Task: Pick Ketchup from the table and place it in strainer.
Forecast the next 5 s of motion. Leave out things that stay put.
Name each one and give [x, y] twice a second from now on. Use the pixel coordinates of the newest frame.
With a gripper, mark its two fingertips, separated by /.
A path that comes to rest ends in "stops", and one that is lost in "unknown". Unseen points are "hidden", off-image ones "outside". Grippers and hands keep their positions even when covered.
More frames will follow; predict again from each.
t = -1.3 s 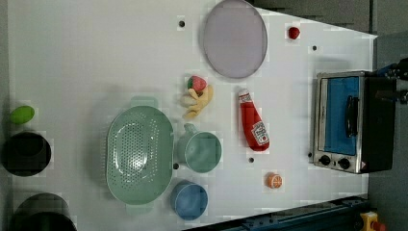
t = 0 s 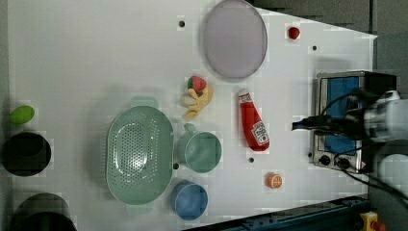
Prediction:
red ketchup bottle: [254, 123] [253, 123] [253, 123] [252, 121] [264, 123] [288, 119] [298, 116] [245, 129] [186, 143] [156, 154] [138, 153]
black robot gripper: [293, 126]/[297, 124] [268, 129]/[274, 128] [252, 131]/[258, 130] [243, 130]/[249, 129] [255, 133]/[260, 131] [278, 132]/[283, 131] [286, 132]/[292, 135] [233, 147]/[241, 149] [173, 159]/[181, 162] [148, 164]/[157, 164] [164, 146]/[177, 149]

